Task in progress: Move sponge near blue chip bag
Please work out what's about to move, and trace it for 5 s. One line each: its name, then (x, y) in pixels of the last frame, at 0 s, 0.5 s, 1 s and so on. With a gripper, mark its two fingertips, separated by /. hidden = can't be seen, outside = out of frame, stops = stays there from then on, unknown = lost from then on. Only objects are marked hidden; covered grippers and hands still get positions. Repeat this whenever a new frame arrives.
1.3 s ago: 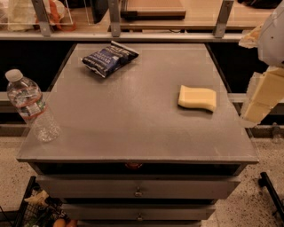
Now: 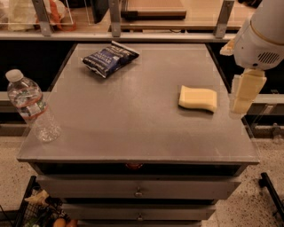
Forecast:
yellow sponge: (197, 98) (197, 98) (197, 98) (197, 98) (197, 98) (197, 98) (197, 98) (196, 96) (198, 91) (203, 80) (213, 63)
robot gripper: (236, 117)/(221, 52) (232, 115)/(218, 57) (228, 110)/(214, 57) (218, 105)/(206, 59) (209, 105)/(200, 63) (202, 111)/(193, 73) (197, 111)/(189, 81) (195, 107)/(189, 86) (197, 101)/(192, 83) (202, 91)/(197, 73) (212, 75)/(205, 55)

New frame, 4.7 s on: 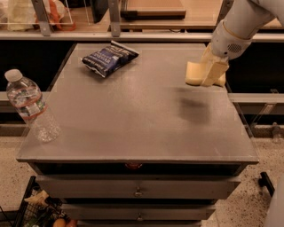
yellow sponge: (205, 74) (210, 61) (202, 55) (184, 48) (166, 41) (153, 36) (149, 38) (144, 39) (139, 40) (136, 41) (133, 42)
robot gripper: (205, 86)/(199, 67) (209, 73)/(203, 53) (202, 67)/(196, 47) (184, 60)/(177, 40) (167, 53)/(159, 33) (154, 48)/(145, 29) (149, 49)/(141, 30) (145, 50)/(137, 31) (140, 51)/(133, 32) (137, 52)/(129, 33) (134, 53)/(126, 34)

